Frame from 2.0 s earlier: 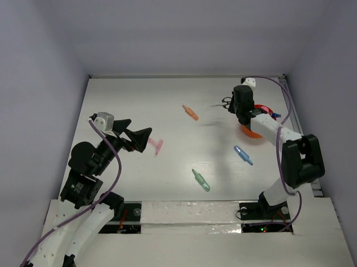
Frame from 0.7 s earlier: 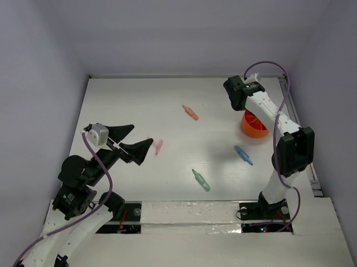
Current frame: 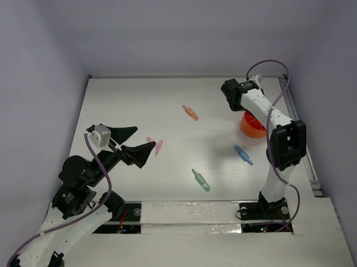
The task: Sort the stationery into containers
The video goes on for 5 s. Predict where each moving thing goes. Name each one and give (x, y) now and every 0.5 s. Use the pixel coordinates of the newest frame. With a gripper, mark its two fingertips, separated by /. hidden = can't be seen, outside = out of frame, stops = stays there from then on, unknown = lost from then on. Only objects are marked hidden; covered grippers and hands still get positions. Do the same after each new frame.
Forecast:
black-handled scissors: (255, 117) hidden hidden (262, 126) hidden hidden hidden hidden hidden hidden (272, 122)
robot's left gripper: (139, 127)/(156, 141) (139, 127)/(157, 141) (139, 127)/(157, 141) (139, 127)/(157, 141) (140, 126)/(158, 139) (143, 125)/(161, 135) (143, 123)/(162, 132) stops
robot's right gripper: (273, 112)/(274, 112) (276, 116)/(277, 116) (275, 118)/(276, 118) (272, 119)/(275, 119) (255, 111)/(265, 113) (228, 112)/(247, 112) (225, 113)/(243, 113) (230, 107)/(249, 108) (230, 118)/(249, 118) (234, 119)/(253, 120) (233, 120)/(252, 121)

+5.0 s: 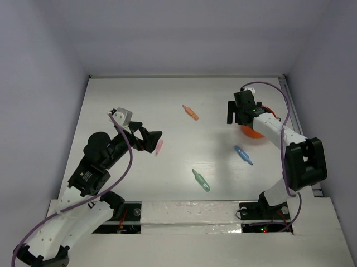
orange highlighter: (191, 113) (191, 113) (191, 113) (191, 113) (191, 113) (189, 112) (189, 110) (186, 113) (185, 117) (190, 116) (188, 119)
robot's left gripper: (143, 123)/(162, 132) (143, 123)/(162, 132) (138, 121)/(158, 127) (137, 120)/(157, 124) (137, 120)/(157, 124) (138, 120)/(157, 124) (141, 121)/(160, 125) (164, 121)/(174, 121) (177, 119)/(181, 119) (177, 118)/(183, 118) (178, 117)/(185, 117)
robot's right gripper: (233, 120)/(252, 121) (233, 119)/(252, 120) (210, 120)/(224, 118) (191, 116)/(203, 113) (191, 120)/(201, 117) (193, 118)/(198, 116) (193, 119)/(196, 118) (186, 121)/(189, 120) (187, 128)/(190, 127) (190, 129)/(193, 128) (188, 133)/(191, 131)

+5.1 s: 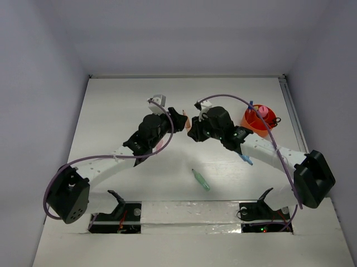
orange highlighter: (187, 120) (185, 122) (183, 124) (181, 122) (180, 115) (179, 116) stops
translucent orange cap: (190, 130) (189, 129) (189, 128) (188, 125) (186, 118) (185, 118) (185, 122) (186, 121) stops
robot's left gripper: (179, 117)/(186, 116) (185, 113)/(187, 113) (178, 116)/(180, 116) (170, 113)/(182, 115) (167, 128)/(175, 129) (167, 123)/(178, 126) (172, 120)/(180, 124) (174, 121)/(179, 124) (176, 122)/(178, 123) stops
robot's right gripper: (187, 133)/(191, 132) (187, 135)/(190, 134) (189, 134)/(192, 132) (193, 129)/(196, 127) (191, 122)/(194, 120) (190, 124)/(194, 122) (190, 127)/(193, 125) (192, 125)/(195, 123) stops

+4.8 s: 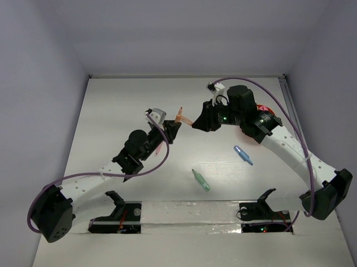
orange highlighter: (178, 117) (182, 120) (185, 122) (186, 123) (186, 123) (187, 124) (189, 126) (191, 126) (191, 126) (191, 123) (192, 116)
translucent orange cap: (186, 120) (187, 119) (189, 117) (189, 117) (189, 117) (190, 118) (190, 120) hidden (193, 121) (193, 117) (194, 110)
robot's left gripper: (178, 120)/(180, 122) (179, 123)/(182, 124) (185, 128)/(187, 129) (185, 130)/(187, 131) (185, 129)/(187, 131) (187, 130)/(189, 131) (190, 128)/(192, 129) (192, 129)/(194, 130) (192, 128)/(194, 129) (192, 126)/(194, 127) (193, 120)/(195, 121)
robot's right gripper: (192, 125)/(195, 123) (195, 120)/(198, 118) (197, 107)/(200, 106) (194, 105)/(195, 104) (191, 109)/(194, 107) (186, 111)/(197, 104) (185, 122)/(192, 118) (183, 122)/(194, 117) (189, 116)/(192, 115) (188, 115)/(191, 113) (189, 109)/(191, 108)

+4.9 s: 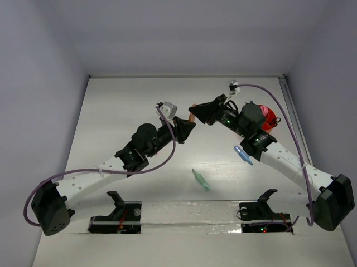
orange highlighter: (191, 117) (196, 115) (218, 107) (252, 110) (268, 121) (266, 121) (264, 123) (262, 126) (261, 127) hidden hidden
robot's left gripper: (192, 121)/(195, 122) (197, 120)/(199, 122) (194, 123)/(207, 132) (177, 134)/(193, 144) (176, 139)/(191, 151) stops
robot's right gripper: (188, 110)/(191, 109) (193, 109)/(196, 108) (206, 101)/(209, 101) (263, 98)/(266, 101) (277, 108)/(281, 111) (274, 111)/(277, 114) (271, 112)/(275, 115) (269, 115)/(273, 118) (268, 114)/(274, 119) (250, 117)/(255, 120) (236, 146)/(250, 153)

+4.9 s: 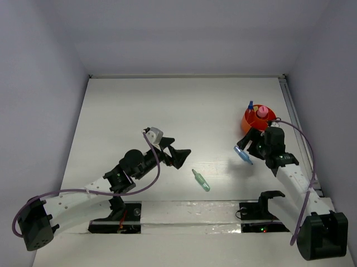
blue highlighter: (243, 155) (242, 154) (226, 149) (210, 143) (209, 143) (206, 142) (201, 141) (197, 143) (197, 141) (199, 139) (200, 137)
robot's left gripper: (174, 139)/(190, 149) (174, 138)/(190, 149) (174, 138)/(190, 150) (171, 138)/(186, 149) (169, 137)/(184, 147) (169, 137)/(185, 147) (170, 138)/(187, 146) (171, 135)/(187, 138) (179, 137)/(192, 139) (180, 139)/(196, 142) (182, 133)/(199, 134)
robot's right gripper: (237, 143)/(250, 149) (233, 150)/(248, 157) (221, 147)/(232, 149) (201, 144)/(214, 140) (200, 139)/(205, 135) (199, 139)/(201, 137) (190, 134)/(192, 132) (186, 131)/(188, 129) (188, 128)/(191, 126) (193, 122)/(196, 120) (193, 122)/(197, 121)

